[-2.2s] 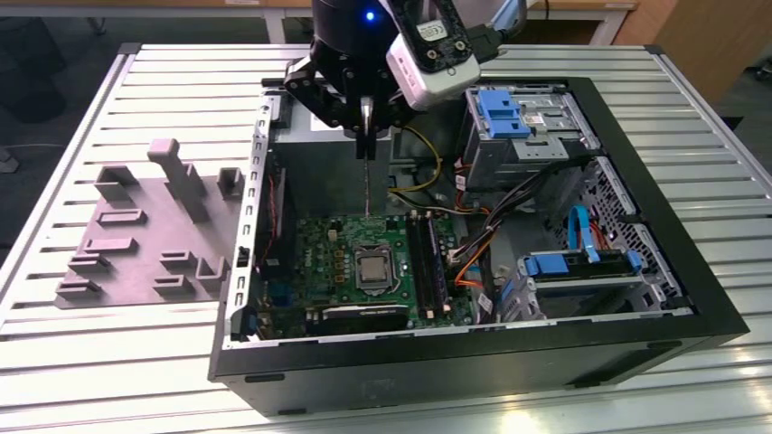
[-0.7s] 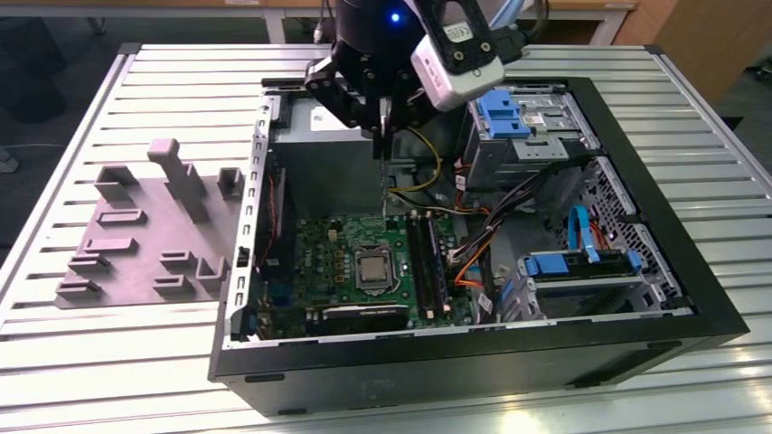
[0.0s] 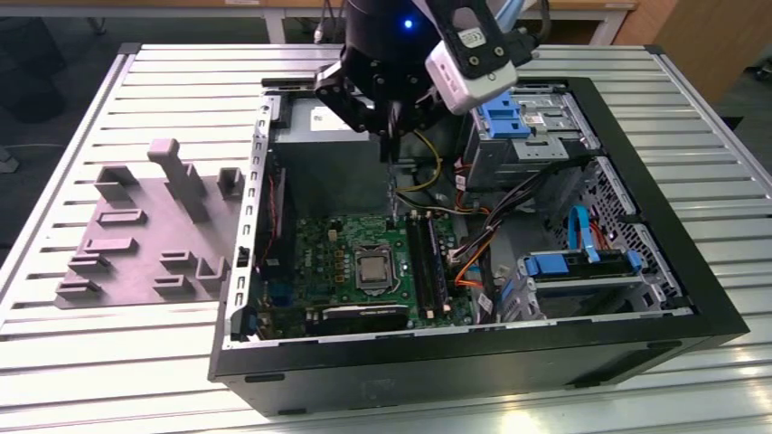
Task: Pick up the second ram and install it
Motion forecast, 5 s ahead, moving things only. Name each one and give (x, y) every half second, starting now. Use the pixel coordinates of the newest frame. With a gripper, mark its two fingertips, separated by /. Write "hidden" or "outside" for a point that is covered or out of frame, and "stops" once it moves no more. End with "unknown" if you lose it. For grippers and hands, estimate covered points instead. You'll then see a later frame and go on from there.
RAM stick: (392, 164) (396, 167) (399, 168) (401, 170) (402, 172) (403, 179) (404, 186) (404, 192) (407, 195) (410, 199) (412, 203)
gripper: (391, 166)/(387, 166) (395, 168)/(390, 168) (399, 171)/(394, 171) (399, 171)/(395, 171) (400, 173)/(396, 174) (401, 179)/(397, 179) (402, 187)/(398, 188) (401, 191)/(397, 191) (403, 196)/(398, 196) (410, 200)/(406, 201) (410, 201)/(407, 201)

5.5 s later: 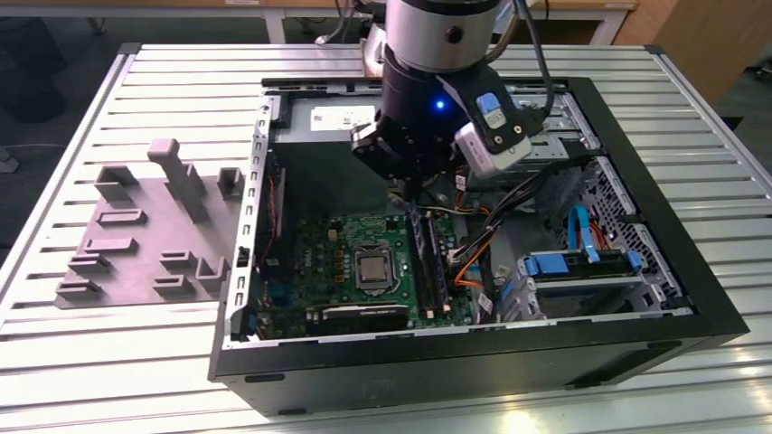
RAM stick: (415, 206) (417, 212) (418, 217) (421, 226) (422, 230) (423, 232) (423, 234) (424, 236) (425, 239) stops
gripper: (416, 204)/(412, 204) (418, 209)/(414, 209) (419, 215)/(415, 216) (421, 225)/(417, 226) (423, 229)/(419, 229) (423, 231)/(420, 231) (423, 231)/(420, 231) (425, 233)/(421, 233) (427, 236)/(424, 236) stops

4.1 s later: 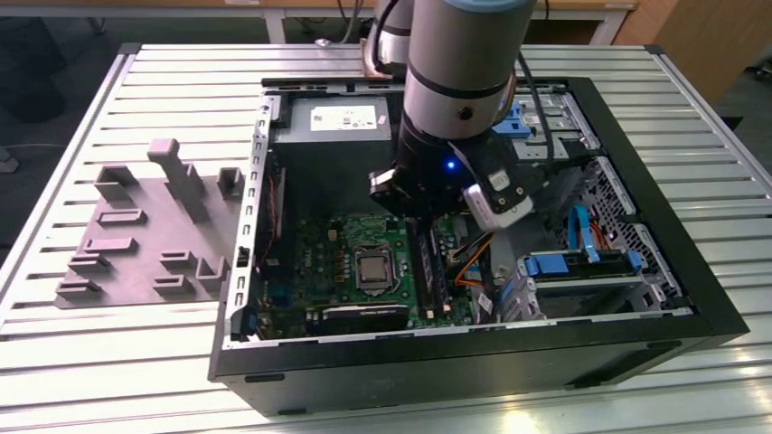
RAM stick: (426, 240) (426, 242) (426, 243) (427, 246) (427, 250) (426, 252) stops
gripper: (427, 237)/(424, 237) (427, 239)/(424, 239) (428, 239)/(425, 239) (428, 243)/(425, 243) (428, 247)/(425, 247) (428, 250)/(424, 250) stops

